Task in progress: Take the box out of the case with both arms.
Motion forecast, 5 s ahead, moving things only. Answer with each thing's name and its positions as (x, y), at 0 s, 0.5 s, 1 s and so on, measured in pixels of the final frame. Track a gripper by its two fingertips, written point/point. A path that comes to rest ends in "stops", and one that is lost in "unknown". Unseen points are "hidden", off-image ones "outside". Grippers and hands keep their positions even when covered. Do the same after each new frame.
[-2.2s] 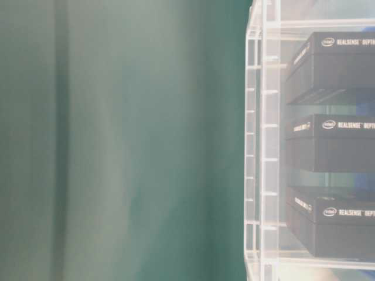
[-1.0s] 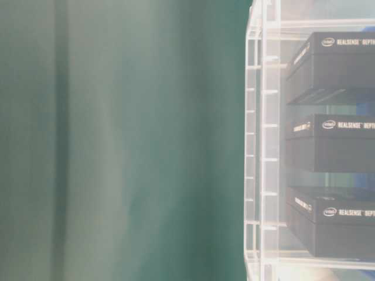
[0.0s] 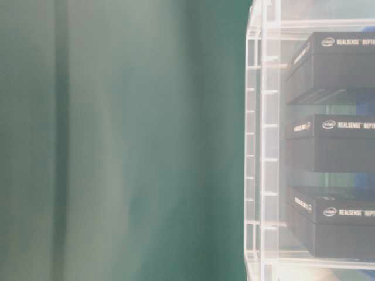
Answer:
left gripper: outside outside outside outside outside outside outside outside outside (173, 216)/(177, 268) (186, 191)/(189, 243)
right gripper: outside outside outside outside outside outside outside outside outside (191, 63)/(197, 17) (187, 100)/(194, 51)

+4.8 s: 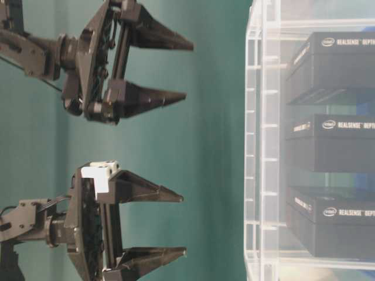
left gripper: (183, 199)/(186, 251) (191, 177)/(195, 228) (192, 176)/(195, 227) (192, 176)/(195, 227) (192, 176)/(195, 227) (192, 176)/(195, 227) (198, 176)/(202, 228) (228, 179)/(230, 232) (258, 183)/(259, 236) (283, 185)/(283, 239) (292, 187)/(292, 240)
right gripper: (186, 95)/(193, 47) (189, 108)/(196, 59) (189, 108)/(196, 59) (189, 108)/(196, 59) (189, 108)/(196, 59) (189, 108)/(196, 58) (197, 107)/(204, 57) (227, 105)/(233, 54) (258, 104)/(262, 51) (283, 103)/(287, 48) (290, 103)/(295, 49)

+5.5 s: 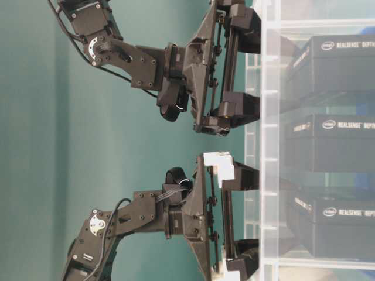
black RealSense box: (339, 71) (339, 66) (332, 64) (321, 64) (280, 67) (219, 71) (186, 72) (171, 71) (158, 70) stops
black RealSense box: (340, 221) (339, 222) (335, 222) (328, 221) (290, 217) (233, 211) (201, 209) (187, 209) (175, 209) stops
left gripper: (300, 188)/(301, 241) (300, 191)/(300, 239) (294, 192)/(294, 237) (284, 190)/(284, 236) (247, 187)/(247, 234) (191, 183)/(191, 230) (161, 181)/(161, 229) (149, 182)/(147, 230) (139, 183)/(137, 231) stops
right gripper: (298, 104)/(302, 50) (298, 96)/(301, 46) (292, 94)/(294, 46) (282, 97)/(284, 50) (244, 99)/(247, 51) (188, 99)/(192, 51) (157, 98)/(161, 51) (142, 97)/(147, 50) (130, 95)/(135, 49) stops

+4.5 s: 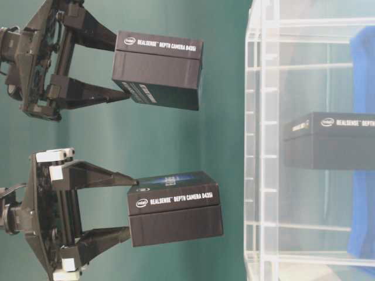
black RealSense box: (158, 70) (158, 70) (157, 68) (146, 57) (124, 34) (108, 11) (105, 13) (101, 16) (100, 18) (100, 18) (125, 20)
black RealSense box: (175, 209) (175, 209) (174, 208) (164, 211) (143, 229) (117, 252) (114, 253) (112, 254) (110, 255) (110, 255) (134, 257)
left gripper: (139, 183)/(137, 231) (139, 183)/(137, 231) (136, 181)/(134, 231) (121, 176)/(117, 237) (93, 187)/(87, 261) (65, 218)/(56, 280) (61, 220)/(52, 280) (58, 223)/(49, 280) (56, 224)/(47, 280) (56, 224)/(47, 280) (85, 229)/(76, 280)
right gripper: (130, 95)/(135, 49) (130, 95)/(135, 49) (128, 95)/(134, 47) (115, 89)/(122, 33) (85, 70)/(93, 7) (50, 39)/(58, 0) (45, 43)/(54, 0) (40, 47)/(50, 0) (37, 49)/(47, 0) (37, 49)/(47, 0) (69, 51)/(77, 0)

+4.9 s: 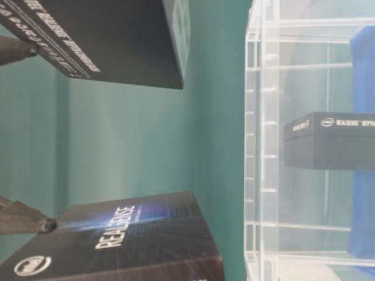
black RealSense box: (100, 18) (223, 29) (346, 40) hidden hidden hidden hidden hidden hidden hidden hidden
black RealSense box: (110, 255) (227, 263) (345, 271) hidden hidden hidden hidden hidden hidden hidden hidden
left gripper: (56, 224)/(47, 280) (198, 249)/(191, 280) (341, 273)/(335, 280) (373, 259)/(371, 280) (374, 229)/(374, 280) (374, 230)/(374, 280) (374, 227)/(374, 280) (172, 229)/(173, 280) (138, 232)/(135, 280) (126, 270)/(118, 280) outside
right gripper: (37, 49)/(47, 0) (191, 56)/(196, 0) (344, 63)/(345, 0) (374, 68)/(374, 0) (374, 72)/(374, 0) (374, 89)/(374, 0) (374, 91)/(374, 0) (188, 85)/(202, 0) (152, 83)/(166, 0) (120, 49)/(134, 0) outside

